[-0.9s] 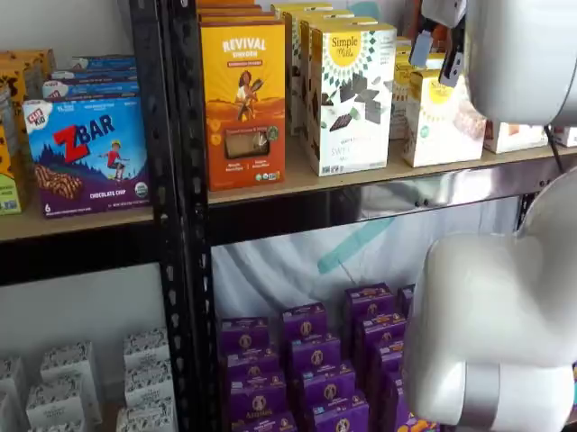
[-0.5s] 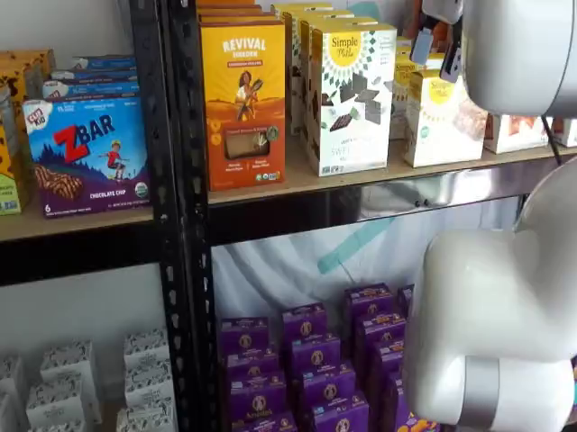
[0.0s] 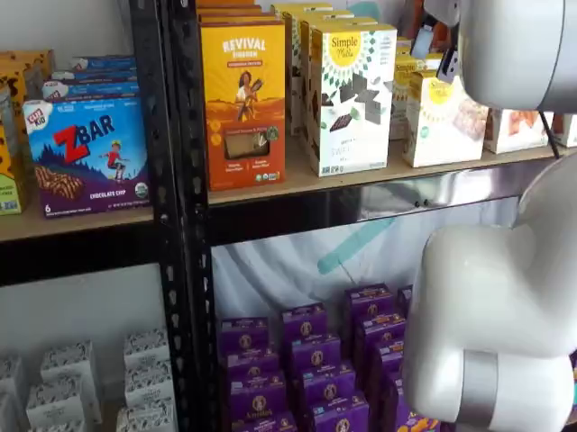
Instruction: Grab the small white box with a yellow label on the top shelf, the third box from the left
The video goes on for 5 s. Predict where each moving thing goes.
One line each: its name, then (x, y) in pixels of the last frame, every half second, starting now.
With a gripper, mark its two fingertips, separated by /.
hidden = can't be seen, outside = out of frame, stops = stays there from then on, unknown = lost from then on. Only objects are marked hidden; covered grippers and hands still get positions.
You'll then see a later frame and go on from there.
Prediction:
robot gripper: (418, 57)/(445, 81) (419, 63)/(446, 84) (419, 68)/(445, 89) (419, 72)/(446, 93) (421, 75)/(447, 96) (421, 77)/(446, 98) (422, 77)/(447, 98) (424, 77)/(449, 98) (422, 77)/(448, 100) stops

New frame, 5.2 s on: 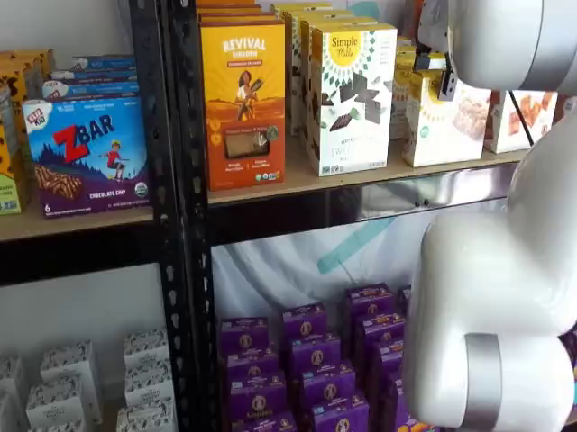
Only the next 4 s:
robot gripper: (420, 79)/(445, 100) (421, 81)/(446, 101) (421, 84)/(445, 105) (423, 87)/(441, 106) (426, 89)/(440, 106) (427, 91)/(440, 104) (428, 93)/(439, 104) (430, 93)/(441, 104) (435, 91)/(446, 103)

